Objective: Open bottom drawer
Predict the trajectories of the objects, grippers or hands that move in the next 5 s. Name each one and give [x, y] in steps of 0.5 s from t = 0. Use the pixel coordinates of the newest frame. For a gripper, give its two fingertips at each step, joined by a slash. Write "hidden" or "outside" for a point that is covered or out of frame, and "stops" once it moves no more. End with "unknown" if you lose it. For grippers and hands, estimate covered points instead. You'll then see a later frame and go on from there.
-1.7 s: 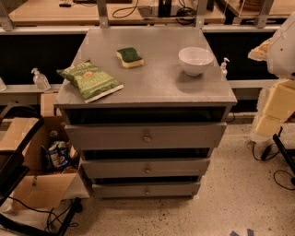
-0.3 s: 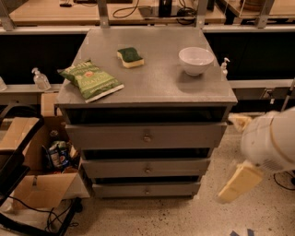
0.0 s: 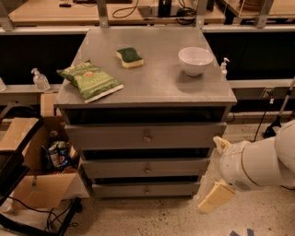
white robot gripper with yellow fingers: [215, 139]/[200, 210] [216, 135]/[201, 206] [208, 141]/[191, 205] [199, 147]/[181, 201] [199, 145]/[180, 194] [199, 147]/[180, 194] [197, 162]/[186, 211] [193, 173]/[188, 223] [186, 174]/[181, 221] [179, 176]/[174, 219] [174, 176]/[170, 217]

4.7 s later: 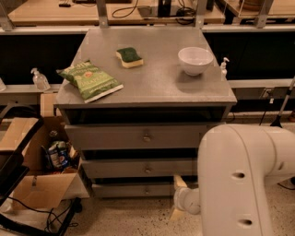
white robot gripper with yellow fingers: [176, 176]/[172, 218] [173, 176]/[170, 217] [170, 176]/[167, 215] [167, 178]/[165, 211] [166, 180]/[165, 202] [166, 182]/[165, 196] stops

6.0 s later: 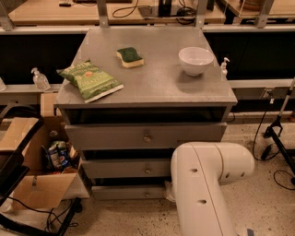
gray drawer with round knob: [147, 190] [147, 190] [147, 190] [147, 190] [147, 190] [147, 191] [147, 193] [147, 196] [147, 196] stops
white robot gripper with yellow fingers: [166, 183]/[165, 196] [166, 182]/[165, 201] [166, 181]/[165, 206] [167, 179]/[165, 212] [167, 180]/[165, 211] [168, 184]/[166, 203] [168, 189]/[166, 204] [169, 195]/[167, 209] [169, 197]/[168, 211] [168, 200]/[167, 214] [168, 201]/[166, 215]

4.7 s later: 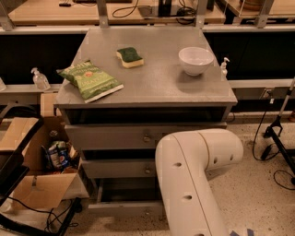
gray drawer with round knob: [147, 199] [147, 199] [147, 199] [147, 199] [147, 199] [147, 199] [147, 199] [147, 200] [147, 203] [147, 205] [147, 206]
white robot gripper with yellow fingers: [168, 201]/[166, 215] [168, 201]/[166, 215] [168, 201]/[166, 215] [168, 200]/[167, 217] [168, 198]/[167, 222] [169, 196]/[168, 227] [169, 197]/[168, 226] [170, 203]/[169, 221] [171, 210]/[171, 224] [172, 215]/[171, 229] [172, 216]/[171, 230]

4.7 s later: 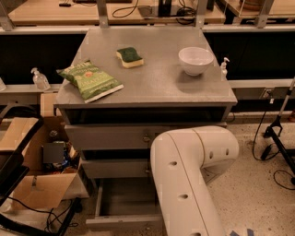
white robot gripper with yellow fingers: [172, 216]/[171, 230] [172, 216]/[171, 230] [172, 216]/[171, 230] [172, 216]/[171, 231] [172, 214]/[172, 234] [172, 213]/[172, 234] [173, 217]/[172, 234] [174, 221]/[173, 234] stops

